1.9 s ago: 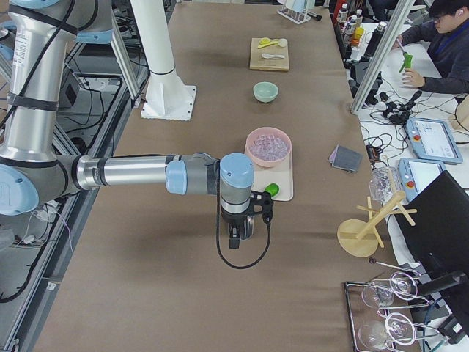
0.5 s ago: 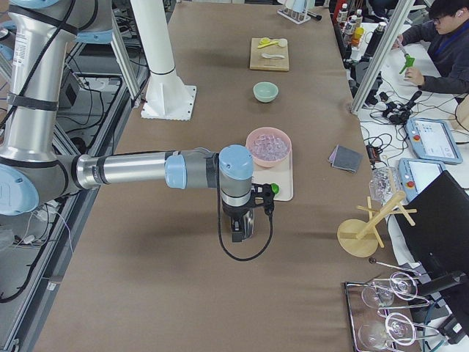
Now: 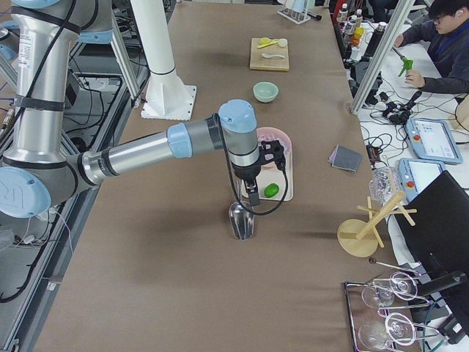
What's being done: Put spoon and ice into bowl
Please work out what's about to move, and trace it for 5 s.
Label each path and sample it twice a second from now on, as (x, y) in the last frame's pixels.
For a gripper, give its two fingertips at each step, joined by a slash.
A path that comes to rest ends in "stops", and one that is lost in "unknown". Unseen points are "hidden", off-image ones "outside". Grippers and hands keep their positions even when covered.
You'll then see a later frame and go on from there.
white spoon: (272, 56) (272, 56) (272, 56) (272, 56) (272, 56) (272, 56) (272, 57) (273, 58) (273, 63) (270, 74) (268, 85)
robot's left gripper: outside outside (274, 11)/(269, 16) (275, 34)/(274, 40) (275, 46)/(274, 53) (275, 53)/(274, 58) (275, 57)/(275, 57) (276, 56)/(276, 56) (275, 65)/(275, 66) (271, 77)/(271, 77) (265, 81)/(266, 82)
robot's right gripper: (249, 181)/(255, 204) (260, 147)/(264, 168) (267, 124)/(267, 141) (267, 118)/(265, 133) (267, 119)/(265, 133) (267, 119)/(265, 134) (267, 119)/(265, 134) (267, 120)/(265, 134) (269, 121)/(268, 136) (274, 124)/(274, 140) (275, 128)/(275, 144)

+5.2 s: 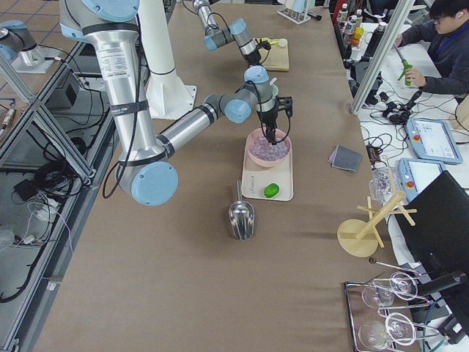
robot's left gripper: (263, 79)/(266, 82) (262, 60)/(262, 67) (265, 50)/(263, 58) stops
robot's right gripper: (275, 129)/(275, 144) (274, 132)/(274, 146) (274, 139)/(274, 150) (273, 142)/(273, 151) (268, 142)/(266, 151) (259, 138)/(255, 147) (255, 139)/(251, 147) (252, 142)/(249, 149) (252, 145)/(249, 150) (255, 145)/(252, 151) (257, 149)/(255, 154)

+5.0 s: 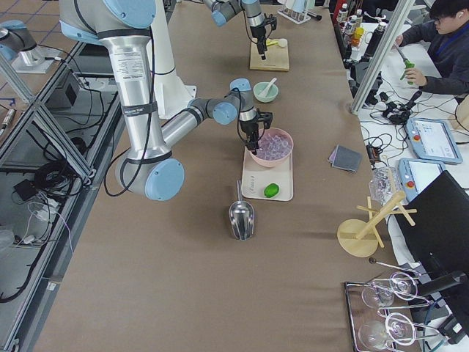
robot's left gripper: (265, 51)/(263, 59) (265, 51)/(263, 59) (265, 51)/(263, 59) (265, 51)/(263, 59) (274, 35)/(270, 43) (285, 6)/(280, 14) outside outside outside outside/(272, 0) outside
robot's right gripper: (256, 149)/(255, 154) (255, 152)/(254, 157) (257, 152)/(256, 155) (262, 145)/(262, 148) (268, 121)/(267, 124) (266, 102)/(266, 105) (266, 85)/(265, 88) (266, 81)/(265, 84) (265, 81)/(262, 88) (270, 77)/(265, 89) (271, 94)/(269, 108)

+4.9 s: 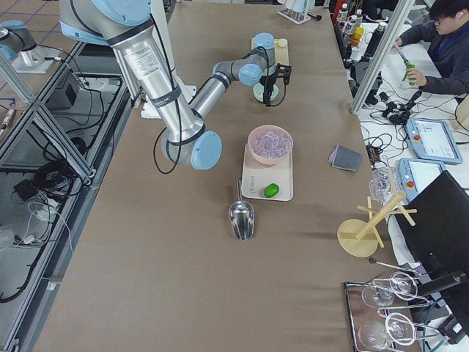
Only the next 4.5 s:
robot's right gripper: (271, 91)/(268, 105) (274, 110)/(274, 126) (266, 166)/(269, 185) (239, 212)/(241, 235) (228, 221)/(226, 247) stops

